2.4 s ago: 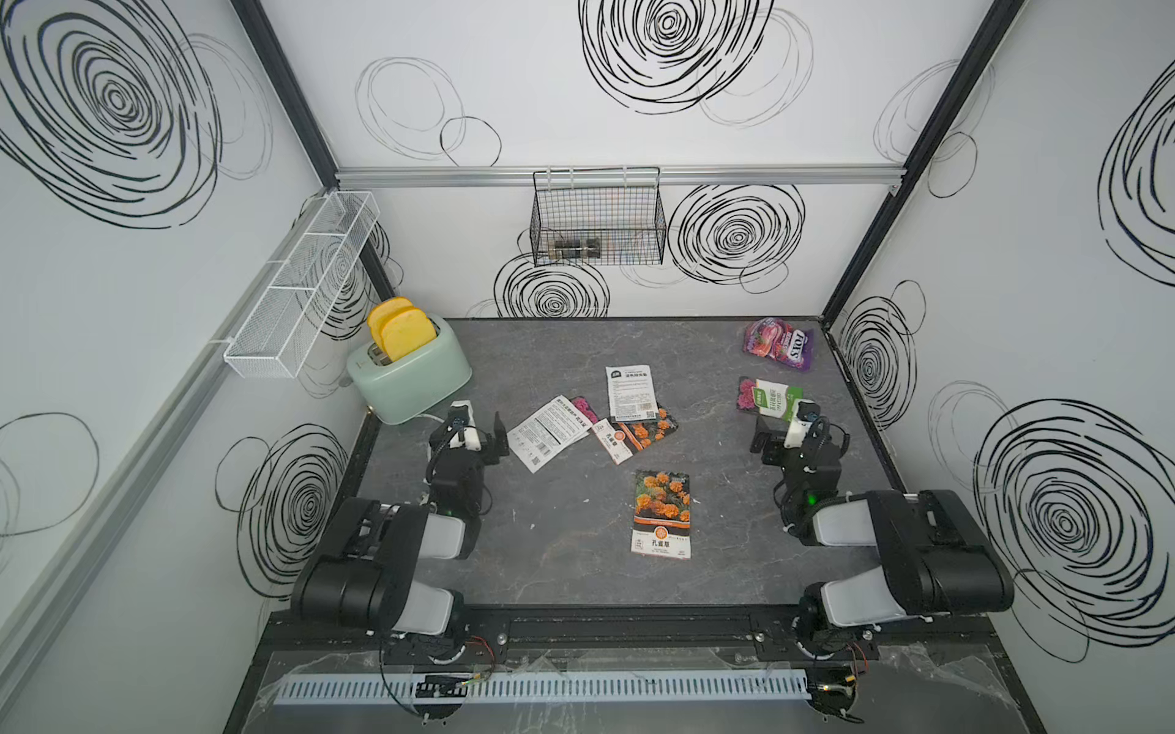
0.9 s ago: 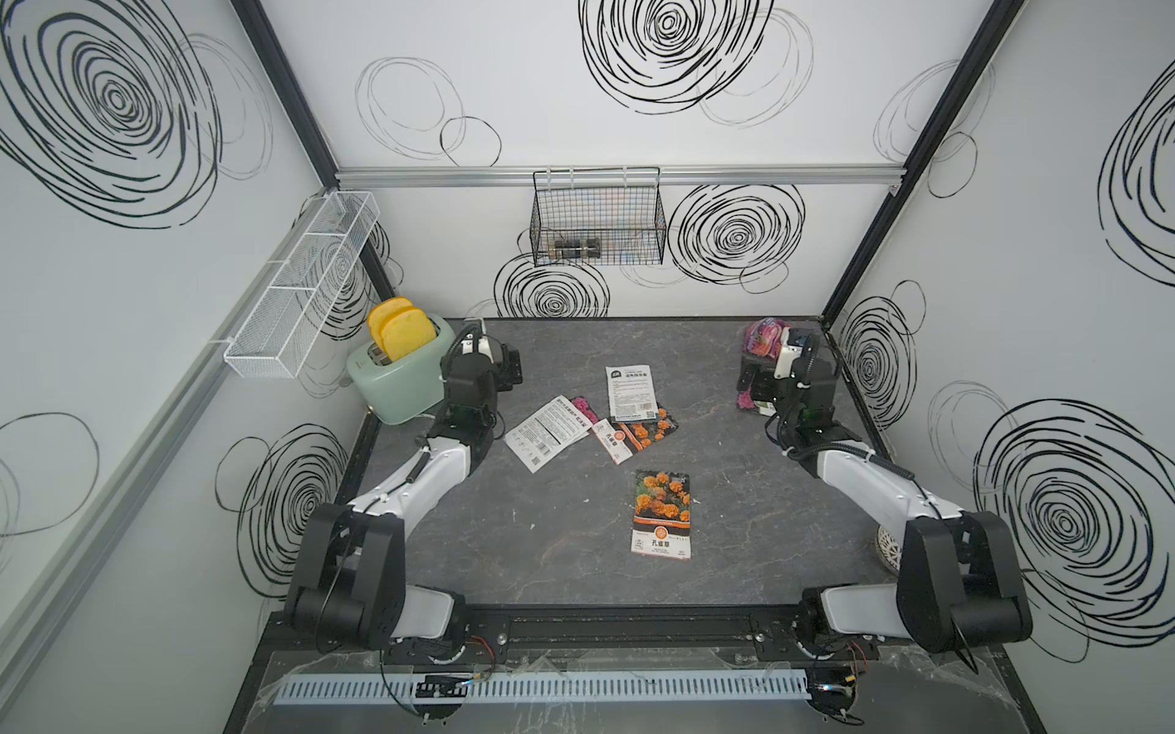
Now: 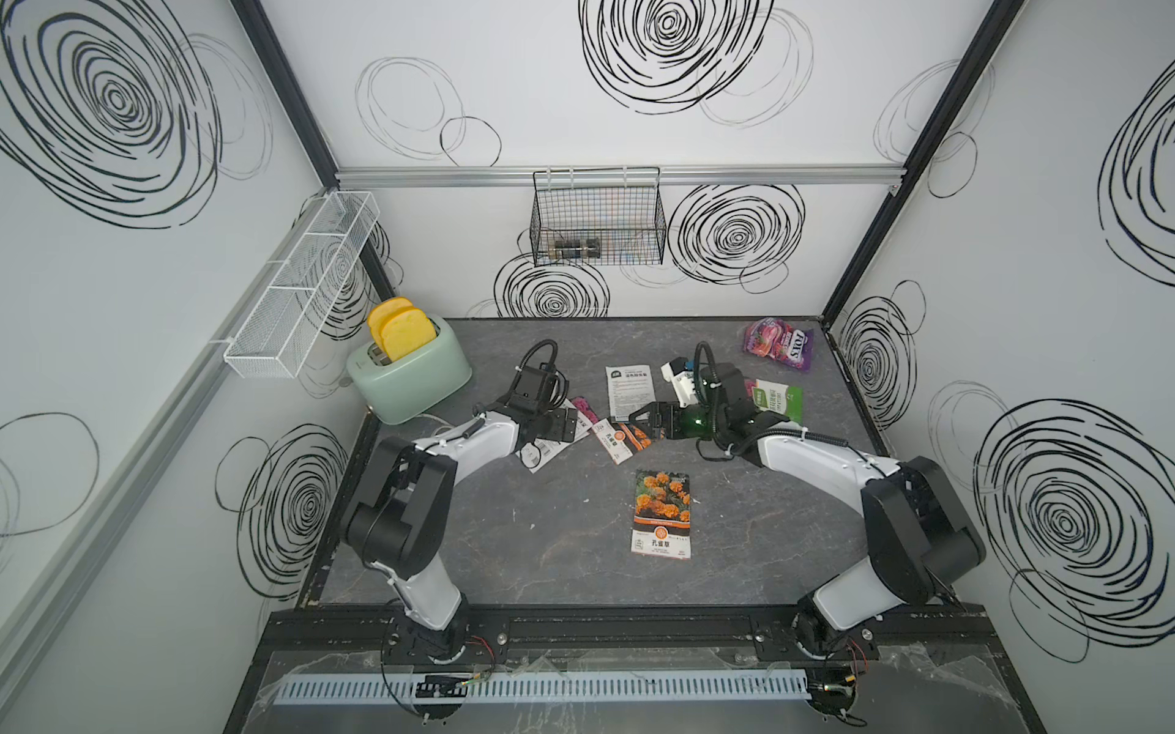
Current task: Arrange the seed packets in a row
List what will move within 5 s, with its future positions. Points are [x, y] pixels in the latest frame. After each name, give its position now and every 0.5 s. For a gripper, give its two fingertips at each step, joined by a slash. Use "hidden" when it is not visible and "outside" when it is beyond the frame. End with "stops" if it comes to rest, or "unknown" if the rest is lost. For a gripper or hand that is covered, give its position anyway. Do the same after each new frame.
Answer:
green leafy seed packet with white back: [549, 433] [550, 435] [555, 438] [565, 440] [570, 435] [600, 390] [627, 384] [629, 387] [634, 390] [628, 392] [661, 401]
left gripper: [571, 413]/[571, 439] [557, 413]/[555, 439] [550, 416]/[548, 440] [552, 419]/[550, 440] [556, 420]/[554, 439] [577, 406]/[576, 424] [600, 419]/[607, 444] [619, 421]/[629, 447] [621, 414]/[632, 437] [613, 408]/[618, 419] [637, 409]/[641, 418]
right gripper: [630, 417]/[641, 433] [606, 437]/[621, 454] [586, 445]/[604, 458] [575, 439]/[592, 451] [579, 438]/[586, 445] [604, 393]/[609, 399] [626, 383]/[631, 389] [630, 385]/[635, 390] [633, 385]/[640, 394] [654, 357]/[670, 380] [697, 350]/[715, 371]

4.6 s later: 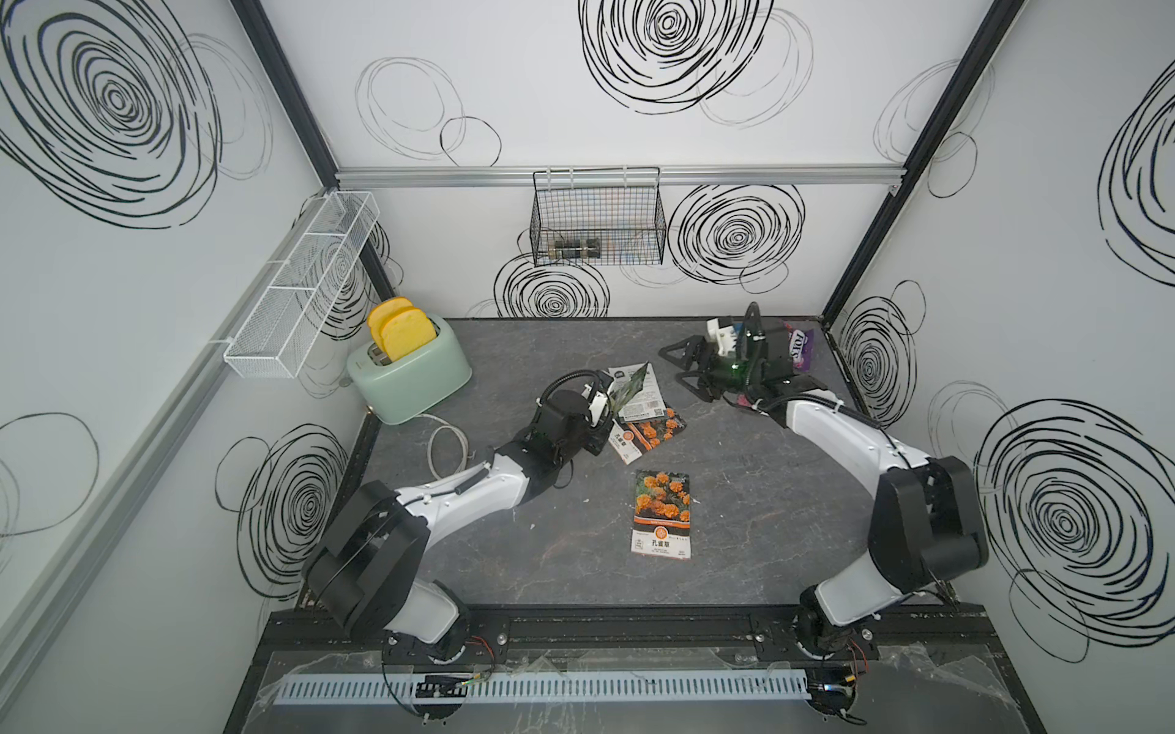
green leafy seed packet with white back: [626, 393] [669, 404] [657, 400] [570, 399] [504, 435] [508, 443] [510, 448] [510, 448] [510, 448] [510, 448] hidden
pink flower-field seed packet with white back: [635, 393] [635, 393] [635, 393] [635, 393] [635, 393] [635, 393] [635, 393] [635, 393] [637, 393] [661, 395] [690, 395]
green, white and magenta seed packet: hidden hidden [576, 426] [576, 426] [576, 426] [576, 426] [576, 426] [576, 426] [583, 426] [620, 433] [662, 440]
orange marigold seed packet: [643, 433] [643, 433] [643, 433] [643, 433] [643, 433] [643, 433] [643, 433] [643, 433] [648, 434] [680, 436] [718, 437]
left gripper: [611, 407]/[615, 415] [645, 411]/[648, 419] [634, 408]/[636, 416] [550, 413]/[553, 422] [487, 453]/[490, 461] [488, 464]/[491, 471] [477, 461]/[490, 477] [563, 407]/[569, 432] [603, 399]/[605, 426] [641, 408]/[645, 432] [665, 398]/[673, 418]
right gripper: [659, 350]/[678, 376] [702, 353]/[719, 373] [711, 366]/[726, 384] [680, 382]/[696, 398] [633, 402]/[648, 415] [633, 402]/[648, 415] [633, 402]/[648, 415] [646, 396]/[661, 409] [673, 385]/[690, 398] [692, 380]/[710, 395] [702, 384]/[718, 398]

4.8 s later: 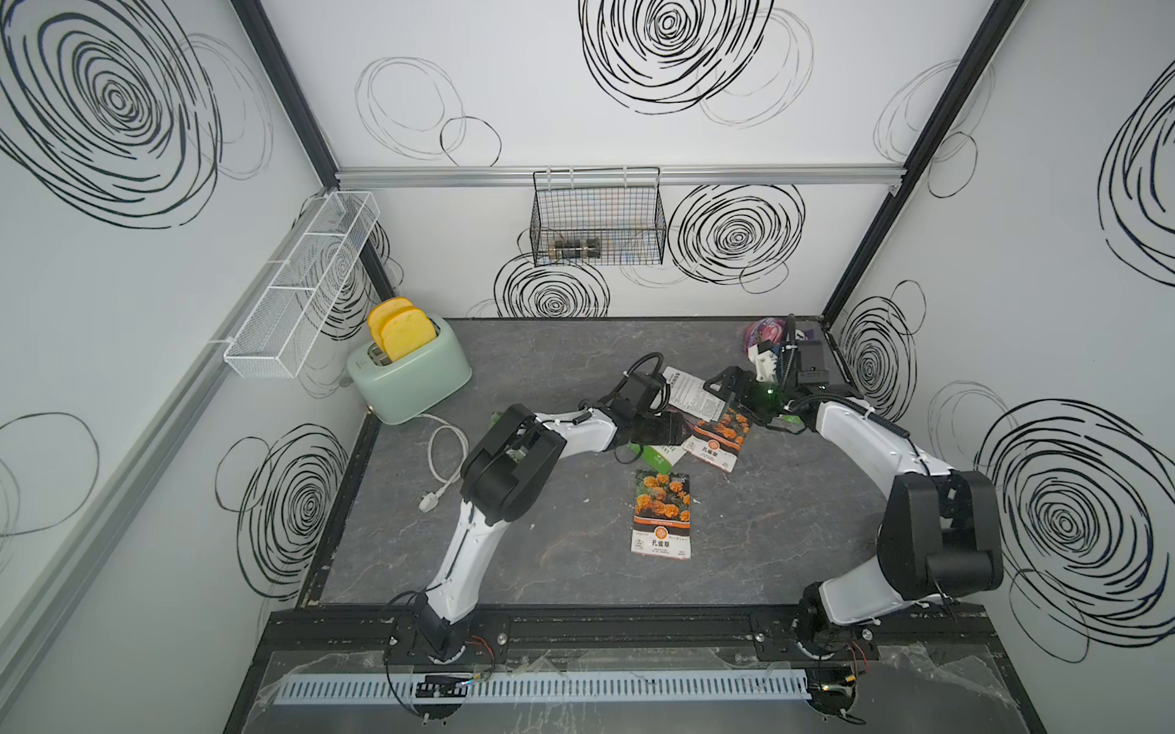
pink flower-field seed packet with white back: [690, 395] [690, 395] [690, 395] [690, 395] [692, 393] [695, 389] [689, 375] [676, 352] [639, 350] [627, 377] [628, 387]
left gripper: [681, 415]/[687, 437] [641, 373]/[652, 389] [650, 376]/[661, 393] [657, 378]/[668, 395] [670, 378]/[683, 393] [674, 379]/[682, 389] [669, 367]/[674, 374] [656, 343]/[660, 351] [619, 336]/[622, 345] [610, 360]/[614, 370] [611, 371]/[614, 380]
right gripper: [703, 384]/[720, 398] [699, 385]/[716, 398] [696, 380]/[718, 400] [696, 380]/[718, 400] [698, 380]/[720, 402] [695, 385]/[717, 403] [698, 377]/[718, 394] [705, 358]/[722, 376] [657, 391]/[672, 415] [634, 423]/[649, 439] [628, 424]/[641, 432]

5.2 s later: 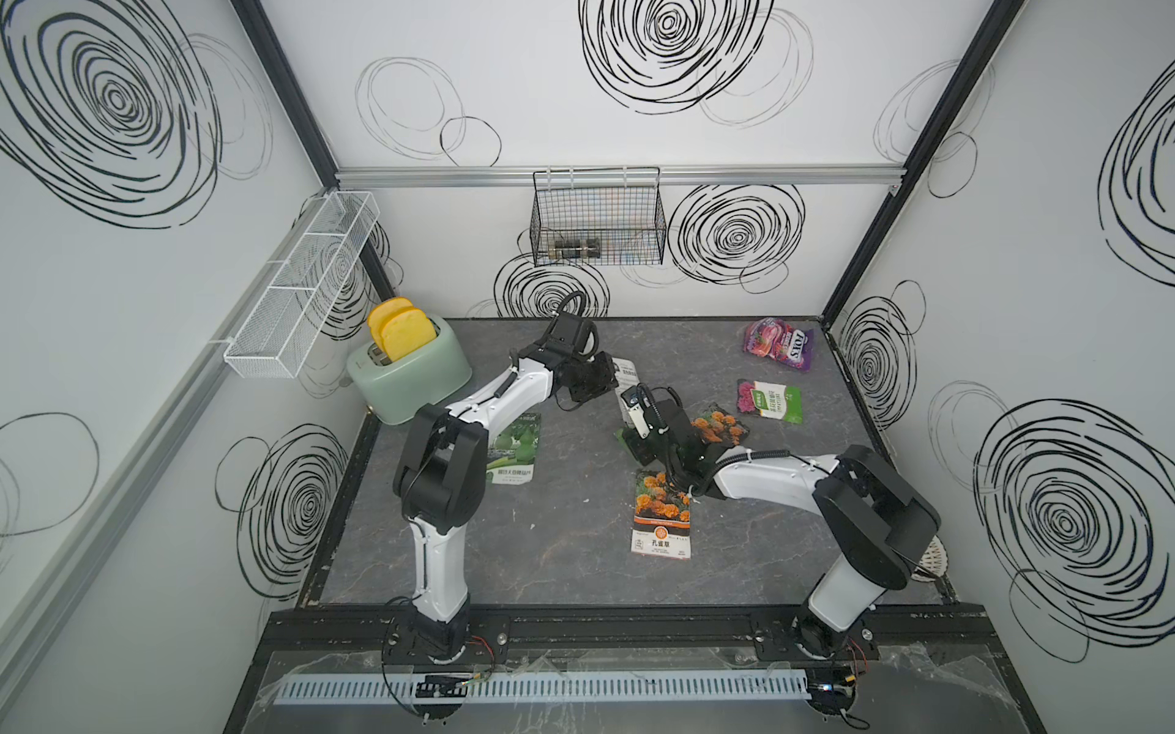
pink flower-field seed packet with white back: [630, 389] [630, 396] [656, 381] [654, 387] [656, 377] [657, 368] [652, 365] [611, 389] [570, 412] [573, 429] [586, 444]
green, white and magenta seed packet: [650, 435] [650, 435] [650, 435] [650, 435] [650, 435] [650, 435] [650, 435] [651, 432] [652, 430] [662, 425] [674, 420]
orange marigold seed packet: [707, 439] [707, 439] [707, 439] [707, 439] [707, 439] [707, 439] [707, 439] [707, 439] [707, 439] [719, 437] [732, 435]
left gripper: [613, 373]/[615, 382] [612, 365]/[621, 381] [593, 360]/[613, 375] [613, 368]/[626, 379] [623, 378]/[635, 388] [633, 382]/[644, 390] [648, 380]/[655, 385] [606, 400]/[612, 406] [563, 420]/[569, 427] [565, 429]/[568, 440] [576, 433]/[578, 449]
right gripper: [628, 420]/[641, 424] [636, 414]/[644, 417] [666, 396]/[670, 403] [665, 397]/[670, 404] [669, 386]/[675, 393] [673, 379]/[681, 388] [672, 380]/[685, 395] [654, 403]/[667, 417] [635, 427]/[650, 440] [643, 419]/[657, 434] [656, 406]/[669, 422]

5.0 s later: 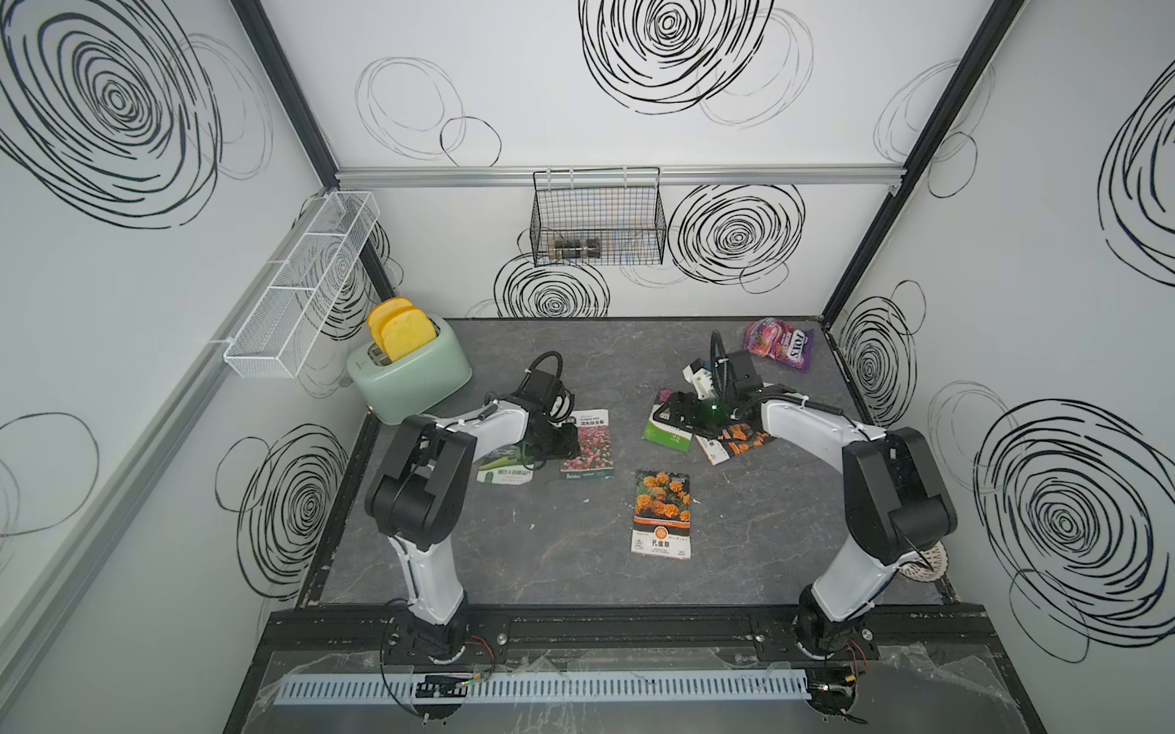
green, white and magenta seed packet: [674, 420] [674, 420] [674, 420] [674, 420] [674, 420] [674, 420] [674, 420] [673, 420] [673, 419] [668, 416] [642, 396]
left gripper: [576, 435]/[578, 450] [567, 415]/[567, 443] [536, 417]/[536, 446] [532, 417]/[534, 446] [554, 417]/[554, 447] [608, 417]/[606, 445] [642, 413]/[641, 438] [657, 413]/[658, 434] [657, 418]/[660, 434] [654, 420]/[657, 431] [628, 404]/[631, 412]
right gripper: [657, 406]/[670, 422] [639, 413]/[651, 427] [597, 428]/[593, 448] [589, 428]/[584, 448] [609, 414]/[603, 434] [656, 390]/[652, 410] [667, 408]/[674, 430] [672, 419]/[686, 439] [673, 422]/[688, 441] [673, 425]/[690, 441] [668, 418]/[686, 432]

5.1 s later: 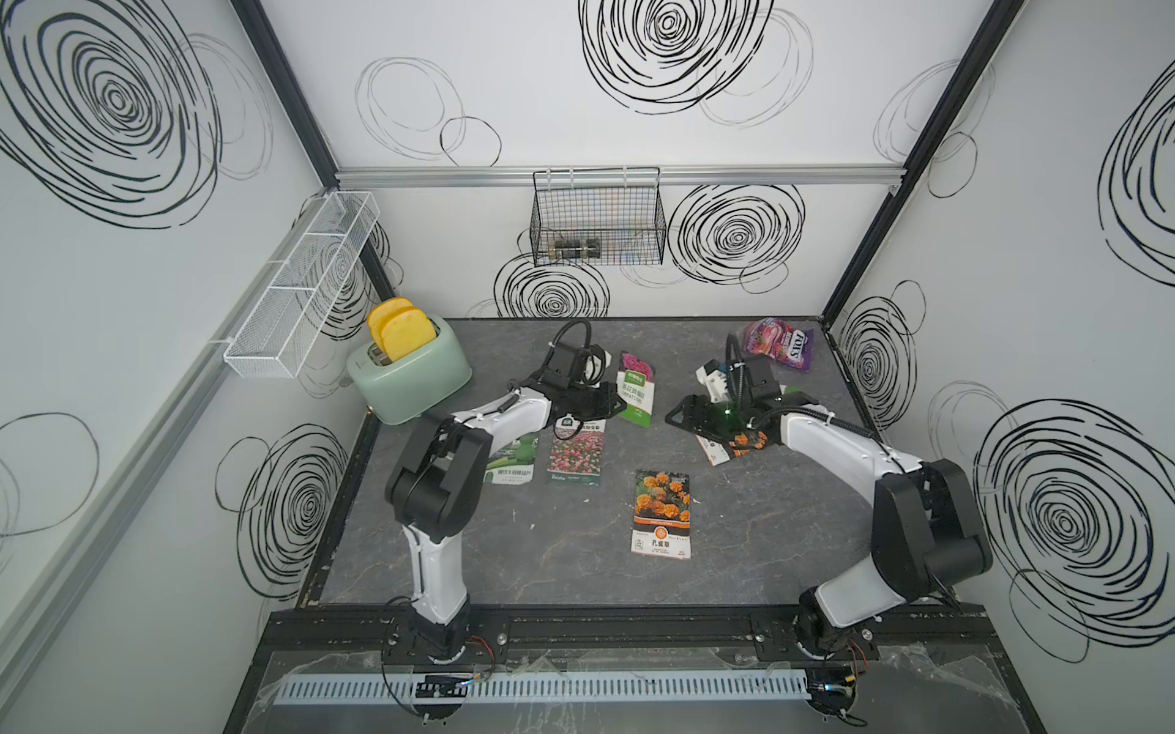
green, white and magenta seed packet: [635, 391] [586, 390] [589, 395] [591, 401] [605, 415] [630, 448] [638, 459] stops
orange marigold seed packet: [732, 435] [734, 433] [734, 433] [736, 433] [745, 431] [760, 431] stops
orange marigold seed packet: [661, 514] [665, 512] [687, 501] [691, 500] [708, 497] [727, 497] stops
left gripper: [621, 400]/[624, 407] [575, 400]/[579, 407] [578, 407]/[582, 415] [580, 414]/[583, 422] [592, 425]/[595, 434] [617, 453]/[618, 463] [624, 463]/[625, 473] [630, 451]/[636, 466] [623, 422]/[630, 448] [587, 406]/[596, 435] [566, 407]/[576, 435]
right gripper: [666, 417]/[685, 429] [657, 479]/[661, 501] [694, 468]/[688, 484] [667, 453]/[659, 470] [686, 460]/[679, 479] [709, 448]/[700, 464] [711, 435]/[701, 451] [705, 434]/[695, 451] [679, 431]/[668, 450] [658, 434]/[651, 454] [646, 420]/[639, 442]

